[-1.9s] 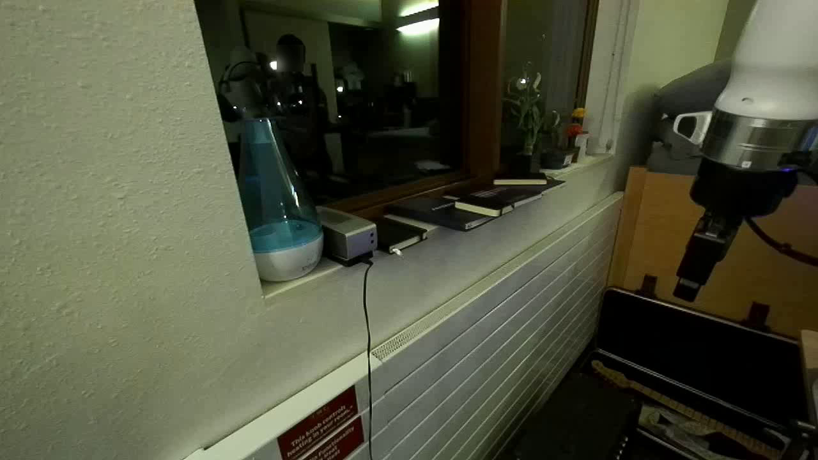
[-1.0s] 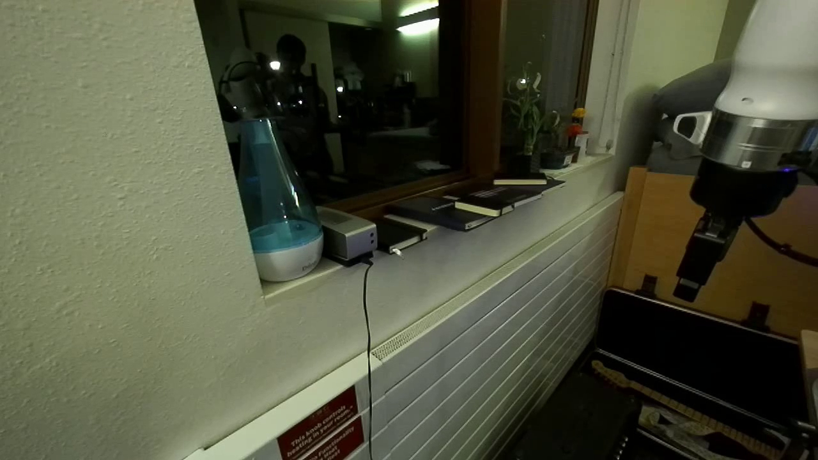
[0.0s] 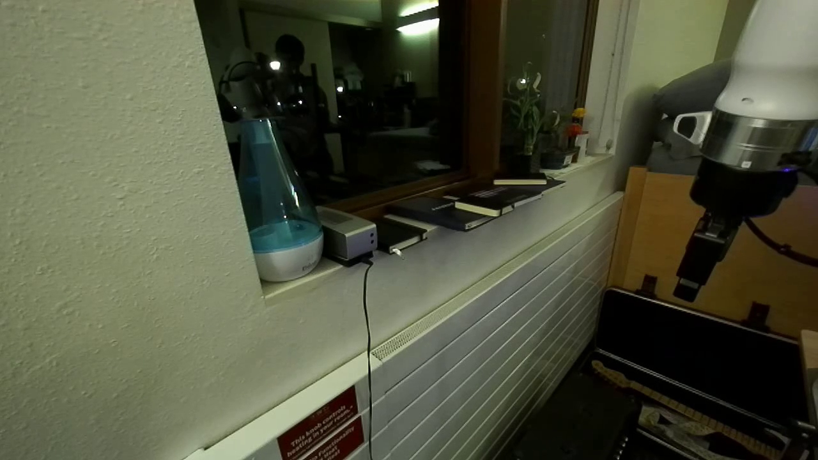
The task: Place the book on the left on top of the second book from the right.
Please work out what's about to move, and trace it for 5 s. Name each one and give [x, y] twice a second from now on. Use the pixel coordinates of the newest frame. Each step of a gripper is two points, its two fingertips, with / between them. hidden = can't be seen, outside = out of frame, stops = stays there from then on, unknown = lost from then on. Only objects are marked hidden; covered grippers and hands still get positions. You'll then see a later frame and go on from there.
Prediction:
gripper: [704, 261]/[684, 294] [704, 261]/[684, 294] [696, 252]/[679, 287] [664, 235]/[652, 276] [600, 207]/[587, 254] [544, 207]/[529, 257] [500, 207]/[484, 256] [464, 203]/[450, 251] [440, 198]/[425, 246] [421, 202]/[410, 251] [420, 197]/[411, 245]

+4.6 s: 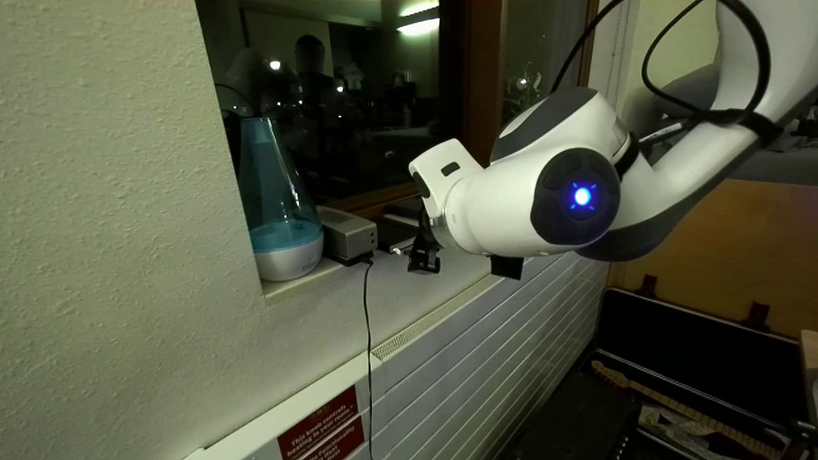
small black book: [394, 231] [394, 231] [394, 231] [394, 231] [394, 231] [393, 231] [390, 222] [390, 206] [426, 195] [462, 185] [494, 173]
gripper: [420, 200]/[409, 249] [419, 198]/[411, 246] [416, 209]/[413, 258] [418, 220]/[417, 268] [414, 224]/[414, 263] [410, 231]/[410, 247] [407, 227]/[407, 237] [408, 205]/[408, 215] [435, 177]/[434, 187] [474, 165]/[474, 176] [521, 165]/[520, 176]

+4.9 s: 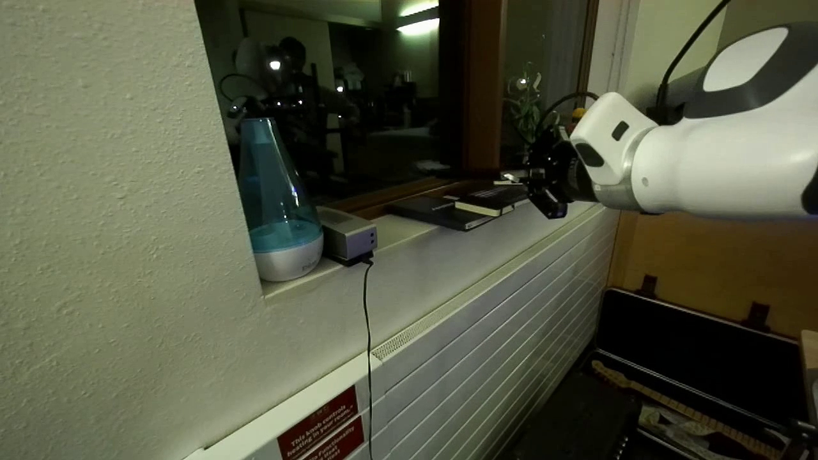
small black book: [493, 175] [498, 160] [503, 145] [508, 137] [515, 137] [513, 137] [517, 160] [518, 176] stops
gripper: [516, 167]/[515, 177] [526, 141]/[526, 151] [529, 129]/[529, 138] [536, 133]/[536, 141] [542, 132]/[541, 140] [539, 130]/[538, 138] [536, 150]/[536, 158] [545, 170]/[546, 177] [546, 171]/[547, 179] [543, 182]/[544, 189] [538, 177]/[538, 185]

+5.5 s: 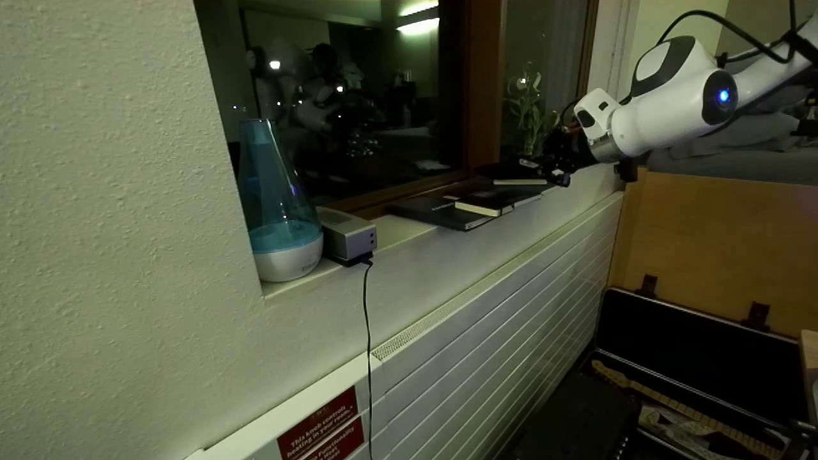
small black book: [509, 170] [506, 164] [505, 159] [506, 168] [505, 178] [510, 190] stops
gripper: [532, 164]/[531, 171] [528, 157]/[529, 164] [524, 149]/[524, 156] [521, 136]/[523, 151] [522, 130]/[526, 162] [536, 161]/[552, 197] [563, 202]/[587, 235] [573, 240]/[594, 273] [578, 254]/[587, 280] [590, 275]/[584, 289] [593, 290]/[570, 287]

